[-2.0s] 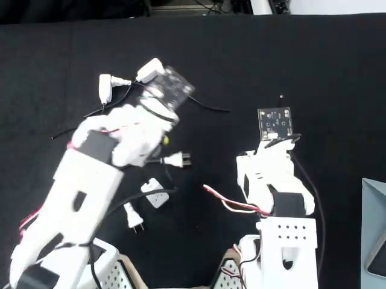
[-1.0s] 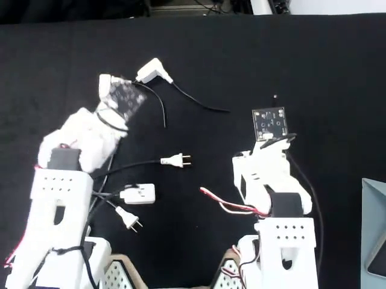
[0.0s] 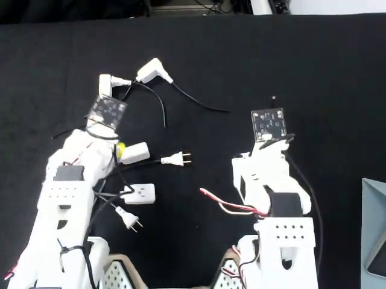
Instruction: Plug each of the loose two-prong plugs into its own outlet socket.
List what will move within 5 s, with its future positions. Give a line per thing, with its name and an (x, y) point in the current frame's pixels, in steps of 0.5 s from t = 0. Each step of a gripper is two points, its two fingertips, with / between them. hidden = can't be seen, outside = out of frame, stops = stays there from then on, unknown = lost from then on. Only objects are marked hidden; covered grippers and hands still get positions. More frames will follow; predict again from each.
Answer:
white outlet socket with black cord: (138, 194) (138, 194) (138, 194) (138, 194) (138, 194) (138, 194) (138, 196) (138, 199) stops
white outlet socket with black cord: (133, 154) (135, 159) (139, 167) (141, 167) (142, 165) (144, 162) (147, 165) (150, 169) (153, 172) (144, 167) (144, 167)
white two-prong plug with black cord: (176, 159) (176, 159) (176, 159) (176, 159) (176, 158) (176, 157) (178, 161) (180, 165) (183, 169) stops
left gripper: (123, 146)/(106, 141) (124, 143)/(109, 140) (134, 157)/(119, 152) (140, 157)/(124, 150) (141, 163)/(126, 154) (142, 170)/(129, 158) (144, 174)/(132, 161) (147, 178)/(134, 165) (149, 182)/(136, 168) (141, 176)/(126, 164) (105, 170)/(81, 167)
right gripper: (253, 153)/(262, 152) (253, 153)/(262, 152) (253, 153)/(262, 152) (253, 153)/(262, 152) (253, 153)/(262, 152) (253, 153)/(262, 152) (253, 153)/(262, 152) (253, 153)/(262, 152) (253, 153)/(262, 152) (253, 153)/(262, 152) (197, 156)/(206, 151)

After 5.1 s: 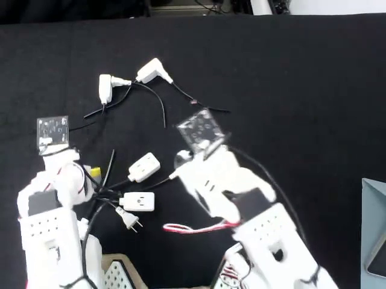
white outlet socket with black cord: (144, 167) (144, 167) (144, 167) (144, 168) (146, 171) (148, 173) (148, 173) (149, 175) (154, 168) (174, 130) (193, 92)
white two-prong plug with black cord: (183, 169) hidden hidden hidden hidden hidden hidden hidden hidden hidden (186, 177)
right gripper: (185, 157)/(193, 151) (151, 156)/(159, 150) (149, 160)/(157, 154) (148, 165)/(155, 159) (150, 169)/(157, 163) (151, 170)/(158, 164) (151, 170)/(159, 164) (153, 171)/(160, 165) (158, 164)/(166, 158) (180, 127)/(188, 122) (202, 89)/(211, 86)

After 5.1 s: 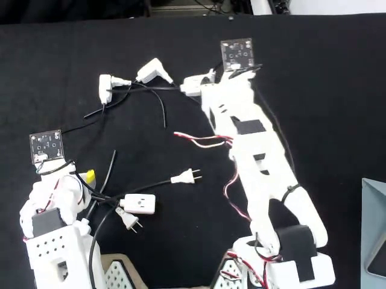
white outlet socket with black cord: (138, 204) (138, 204) (138, 204) (138, 204) (138, 204) (138, 201) (136, 189) (134, 177) (132, 171) (129, 167) (128, 165)
white outlet socket with black cord: (197, 84) (199, 110) (200, 111) (203, 121) stops
white two-prong plug with black cord: (210, 78) hidden hidden (215, 131) stops
left gripper: (92, 171)/(67, 173) (92, 171)/(67, 173) (92, 171)/(67, 173) (91, 172)/(65, 171) (107, 187)/(82, 176) (142, 210)/(127, 188) (140, 198)/(127, 179) (138, 187)/(127, 170) (137, 178)/(127, 163) (134, 171)/(122, 158) (119, 164)/(102, 153)
right gripper: (207, 82)/(216, 79) (208, 109)/(217, 107) (218, 113)/(234, 109) (221, 145)/(239, 141) (223, 152)/(242, 148) (234, 147)/(253, 145) (234, 148)/(252, 146) (234, 148)/(252, 147) (233, 149)/(252, 147) (232, 149)/(251, 147) (225, 155)/(243, 149)

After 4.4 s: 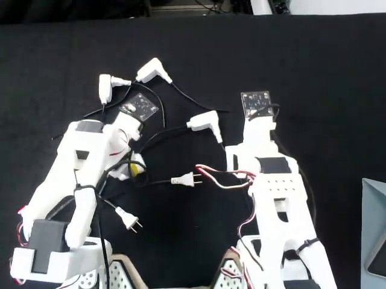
white two-prong plug with black cord: (186, 179) (186, 179) (186, 179) (186, 179) (185, 179) (185, 177) (184, 180) (212, 178) hidden hidden hidden
left gripper: (136, 172)/(125, 158) (121, 165)/(105, 153) (108, 163)/(88, 155) (102, 178)/(79, 173) (99, 186)/(74, 183) stops
right gripper: (233, 149)/(252, 147) (226, 154)/(244, 149) (215, 162)/(230, 153) (191, 177)/(202, 163) (178, 185)/(185, 170) (178, 183)/(183, 172) (178, 184)/(182, 176) (208, 182)/(211, 174) (227, 164)/(233, 157) (216, 163)/(223, 157) (201, 165)/(208, 161)

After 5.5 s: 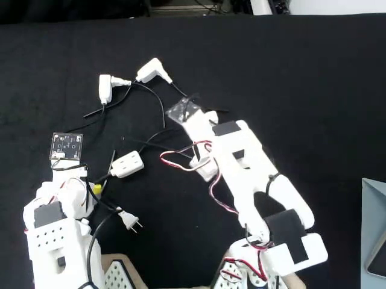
white two-prong plug with black cord: (204, 166) hidden hidden hidden hidden (211, 170) (211, 179) (210, 185) (208, 177) (182, 156) (146, 152)
left gripper: (100, 187)/(75, 184) (100, 187)/(75, 184) (100, 187)/(75, 184) (100, 187)/(75, 184) (100, 187)/(75, 184) (100, 187)/(75, 184) (100, 187)/(75, 184) (101, 188)/(75, 185) (98, 180)/(72, 178) (96, 156)/(68, 157) (112, 132)/(81, 135)
right gripper: (200, 169)/(206, 162) (194, 177)/(200, 170) (195, 176)/(200, 169) (199, 173)/(204, 166) (202, 170)/(208, 163) (205, 172)/(211, 165) (206, 181)/(211, 174) (206, 187)/(212, 180) (204, 178)/(210, 172) (179, 161)/(186, 155) (144, 158)/(151, 151)

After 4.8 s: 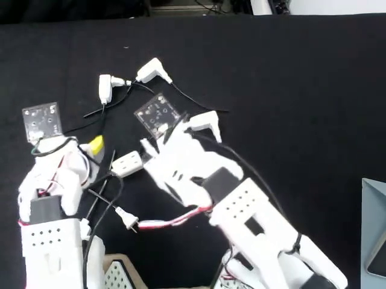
white outlet socket with black cord: (127, 164) (127, 164) (127, 164) (127, 164) (127, 164) (127, 164) (127, 164) (127, 164) (128, 163) (134, 167) (142, 175)
white two-prong plug with black cord: (151, 151) (138, 155) (141, 160) hidden hidden hidden hidden hidden hidden hidden hidden
left gripper: (101, 137)/(71, 140) (130, 125)/(96, 128) (137, 127)/(103, 126) (146, 141)/(115, 130) (75, 138)/(41, 149) (93, 154)/(62, 156) (111, 168)/(90, 160) (127, 177)/(115, 161) (131, 170)/(122, 157) (138, 173)/(128, 160) (145, 180)/(135, 168)
right gripper: (148, 157)/(156, 151) (136, 161)/(145, 152) (138, 164)/(147, 155) (141, 169)/(149, 161) (133, 161)/(141, 155) (162, 144)/(171, 139) (177, 138)/(185, 134) (185, 136)/(194, 132) (186, 137)/(194, 133) (188, 136)/(196, 132) (192, 134)/(201, 129)

